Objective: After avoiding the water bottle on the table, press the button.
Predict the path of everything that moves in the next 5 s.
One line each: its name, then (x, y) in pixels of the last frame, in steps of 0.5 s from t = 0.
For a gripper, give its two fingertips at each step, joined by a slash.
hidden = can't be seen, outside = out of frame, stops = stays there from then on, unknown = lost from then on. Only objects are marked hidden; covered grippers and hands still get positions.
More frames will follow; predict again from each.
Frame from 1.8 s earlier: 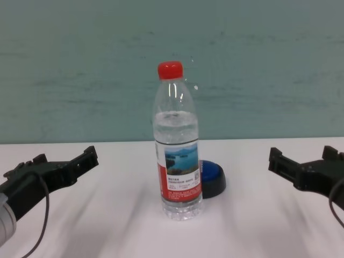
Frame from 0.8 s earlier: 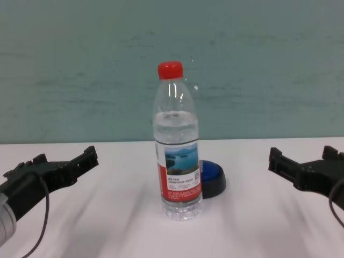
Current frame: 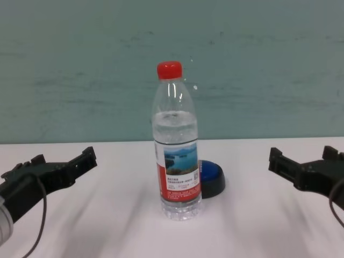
robot's left gripper: (25, 143)/(75, 147) (21, 138)/(74, 147) (43, 142)/(95, 160) (68, 158)/(116, 182) (73, 162)/(121, 188) (71, 159)/(118, 185) (41, 149)/(86, 179) (13, 125)/(55, 157) (19, 108)/(57, 137) (45, 99)/(78, 125) (75, 97)/(106, 122)

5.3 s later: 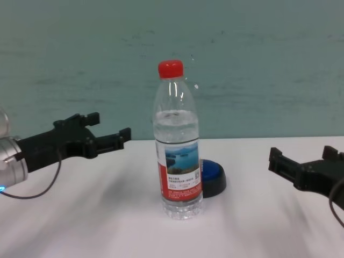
robot's left gripper: (90, 98)/(120, 122) (104, 98)/(133, 122) (108, 97)/(138, 122) (111, 98)/(141, 122) (114, 99)/(144, 123) (112, 100)/(142, 124) (108, 100)/(138, 125) (89, 104)/(121, 129) (54, 119)/(90, 147) (30, 128)/(74, 156) (37, 132)/(87, 155)

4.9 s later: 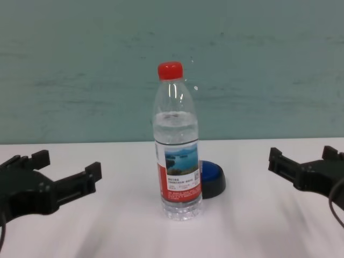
robot's left gripper: (33, 131)/(83, 155) (59, 138)/(111, 158) (85, 158)/(137, 182) (81, 169)/(133, 196) (68, 164)/(119, 191) (63, 159)/(113, 186) stops
robot's right gripper: (266, 158)/(315, 156) (266, 158)/(315, 156) (266, 158)/(315, 156) (266, 158)/(315, 156) (266, 158)/(315, 156) (266, 158)/(315, 156) (266, 158)/(315, 156) (266, 158)/(315, 156) (273, 148)/(322, 146) (288, 132)/(334, 126) (288, 135)/(328, 127)

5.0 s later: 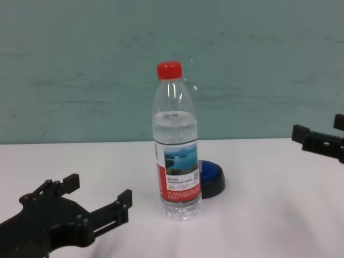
robot's right gripper: (288, 135)/(328, 127) (285, 151)/(321, 138) (281, 172)/(315, 153) (278, 189)/(311, 165) (281, 193)/(313, 166) (284, 184)/(317, 158) (283, 180)/(316, 155) (284, 157)/(316, 136) (279, 136)/(309, 118) (260, 138)/(287, 122) (244, 138)/(270, 122)

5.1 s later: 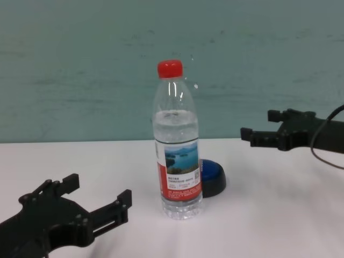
robot's right gripper: (241, 138)/(267, 122) (228, 137)/(252, 121) (216, 138)/(240, 122) (208, 146)/(232, 130) (207, 155)/(232, 139) (209, 164)/(233, 148) (209, 168)/(234, 151) (210, 149)/(235, 133) (214, 133)/(240, 117) (235, 124)/(261, 110) (278, 119)/(306, 105)

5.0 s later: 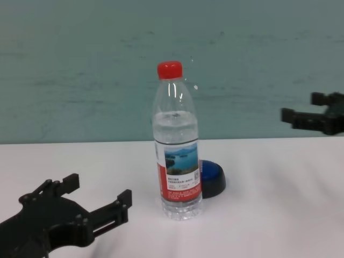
robot's right gripper: (278, 119)/(306, 105) (311, 123)/(343, 111) (296, 134)/(331, 121) (263, 163)/(296, 149) (255, 183)/(287, 171) (259, 184)/(291, 174) (264, 189)/(296, 179) (267, 190)/(299, 180) (269, 184)/(301, 175) (269, 175)/(300, 167) (266, 174)/(297, 166)

